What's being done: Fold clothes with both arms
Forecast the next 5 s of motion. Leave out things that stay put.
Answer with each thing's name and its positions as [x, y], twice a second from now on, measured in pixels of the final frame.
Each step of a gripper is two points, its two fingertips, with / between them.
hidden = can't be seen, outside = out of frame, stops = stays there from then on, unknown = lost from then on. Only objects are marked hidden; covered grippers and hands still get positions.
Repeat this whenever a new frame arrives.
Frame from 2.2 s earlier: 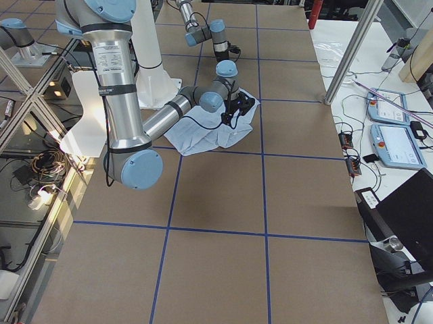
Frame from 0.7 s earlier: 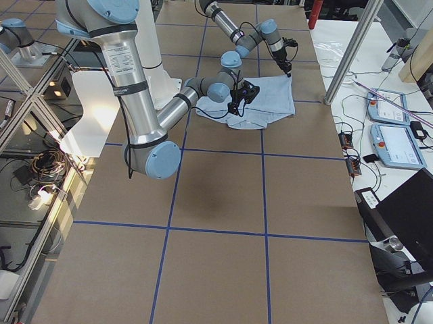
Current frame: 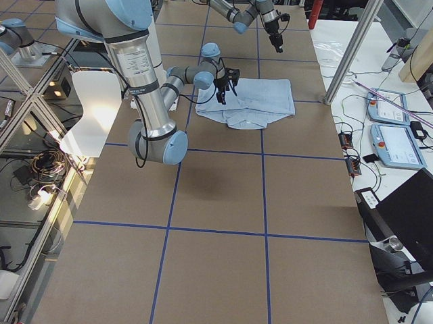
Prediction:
robot's left gripper: [279, 54]/[282, 54] [271, 47]/[273, 48] stops
robot's right gripper: [229, 91]/[225, 104] [219, 94]/[222, 104] [218, 98]/[225, 104] [214, 102]/[223, 107] [214, 104]/[222, 109] [215, 109]/[224, 113] [214, 118]/[223, 123] [214, 120]/[222, 126] [229, 111]/[236, 117] [249, 107]/[256, 113] [258, 116]/[266, 122]

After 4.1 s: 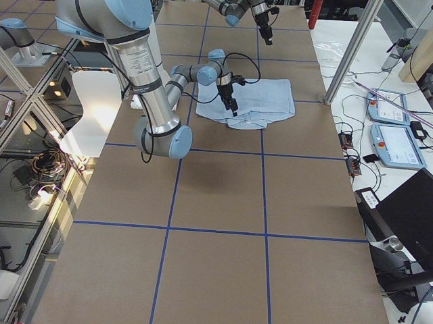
robot's right gripper: [233, 109]/[239, 115] [252, 108]/[259, 114] [258, 118]/[266, 124] [252, 112]/[258, 120] [232, 101]/[227, 112] [218, 100]/[207, 107] [211, 105]/[198, 111] [209, 107]/[196, 113] [208, 108]/[196, 113] [205, 110]/[200, 112] [205, 110]/[204, 110]

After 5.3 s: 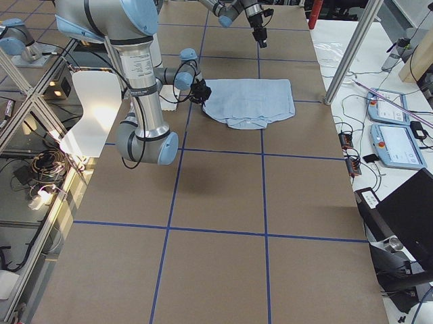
light blue shirt: [248, 102] [248, 102] [248, 102] [248, 102] [248, 102] [248, 102] [247, 102] [243, 102] [239, 101] [238, 102] [244, 103]
robot's left gripper: [264, 48]/[267, 47] [234, 60]/[237, 59] [208, 74]/[212, 74] [200, 80]/[204, 81] [200, 80]/[204, 80] [200, 80]/[204, 81] [200, 80]/[203, 81] [201, 81]/[201, 81] [198, 72]/[198, 72] [208, 63]/[208, 63] [237, 63]/[237, 63]
robot's right gripper: [204, 107]/[204, 107] [202, 107]/[202, 107] [202, 106]/[202, 106] [202, 106]/[202, 106] [202, 106]/[202, 106] [202, 106]/[202, 106] [202, 106]/[202, 106] [202, 105]/[201, 105] [193, 99]/[193, 100] [201, 93]/[201, 93] [233, 94]/[232, 95]

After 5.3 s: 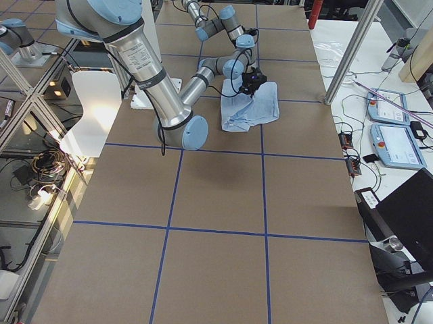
robot's left gripper: [251, 69]/[251, 69] [268, 74]/[268, 74] [273, 78]/[273, 78] [274, 76]/[277, 76] [273, 73]/[275, 73] [271, 58]/[272, 59] [263, 34]/[260, 39] [258, 12]/[254, 17] outside/[248, 4] outside/[241, 0] outside
robot's right gripper: [251, 98]/[251, 98] [268, 102]/[268, 102] [272, 106]/[271, 107] [281, 105]/[273, 111] [285, 109]/[276, 119] [287, 129]/[282, 143] [282, 153]/[282, 170] [264, 187]/[268, 207] [234, 198]/[240, 220] [223, 202]/[228, 223] [221, 207]/[225, 230]

